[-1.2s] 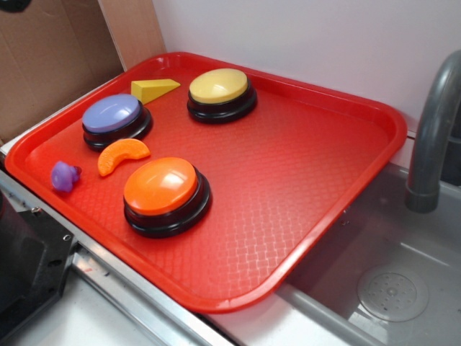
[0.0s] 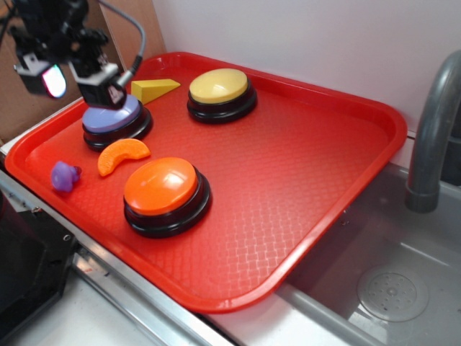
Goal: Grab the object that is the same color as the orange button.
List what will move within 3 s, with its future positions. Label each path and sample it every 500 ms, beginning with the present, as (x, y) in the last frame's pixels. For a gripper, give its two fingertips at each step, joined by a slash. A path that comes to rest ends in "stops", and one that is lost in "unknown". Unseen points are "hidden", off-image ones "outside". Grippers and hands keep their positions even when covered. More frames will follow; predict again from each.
orange toy melon slice: (122, 154) (122, 154) (122, 154) (121, 151) (120, 148) (120, 133) (127, 97)
robot's right gripper: (60, 93)/(108, 100) (73, 128)/(124, 127) (88, 151)/(136, 151) (95, 162)/(132, 161) (104, 162)/(127, 161) (103, 148)/(128, 147) (121, 87)/(146, 87)

